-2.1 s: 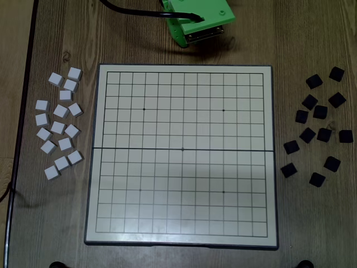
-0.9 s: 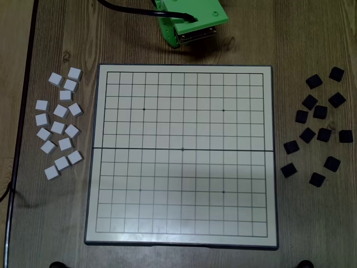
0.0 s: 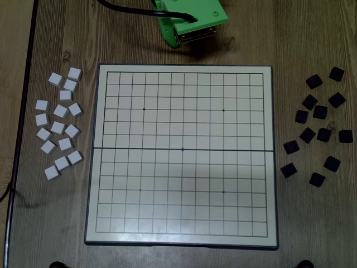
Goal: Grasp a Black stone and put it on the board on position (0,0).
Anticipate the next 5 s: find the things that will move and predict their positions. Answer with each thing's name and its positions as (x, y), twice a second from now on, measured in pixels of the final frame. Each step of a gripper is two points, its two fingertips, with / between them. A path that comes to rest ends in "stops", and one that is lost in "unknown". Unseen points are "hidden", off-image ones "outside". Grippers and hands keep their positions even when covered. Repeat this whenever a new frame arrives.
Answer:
gripper: (192, 38)/(192, 38) (181, 37)/(175, 37) (181, 37)/(179, 37) (200, 28)/(200, 28) (238, 31)/(238, 31) (277, 16)/(277, 16) (299, 17)/(299, 17) (294, 38)/(294, 38) (293, 35)/(293, 35) (300, 58)/(297, 59) (309, 59)/(304, 61)

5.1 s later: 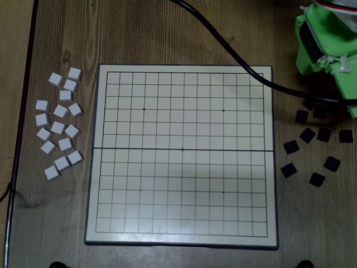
gripper: (311, 57)/(306, 59) (313, 62)/(306, 65) (310, 66)/(302, 69) (311, 69)/(302, 73) (308, 70)/(302, 73) (306, 71)/(306, 72) (304, 67)/(303, 67) (271, 79)/(270, 79) (229, 75)/(228, 76) (223, 77)/(222, 77) (212, 106)/(211, 106)

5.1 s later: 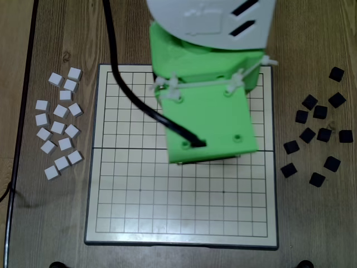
gripper: (209, 112)/(208, 112) (192, 119)/(191, 119) (190, 128)/(189, 128) (189, 131)/(188, 131) (190, 133)/(189, 133) stops

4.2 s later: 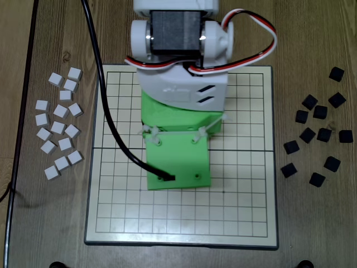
gripper: (190, 134)/(189, 134) (190, 136)/(189, 136) (190, 135)/(189, 135) (190, 134)/(183, 134) (190, 121)/(183, 121) (190, 121)/(189, 121) (190, 108)/(190, 108) (193, 54)/(192, 54) (195, 42)/(195, 42) (194, 49)/(193, 49) (194, 38)/(194, 38)

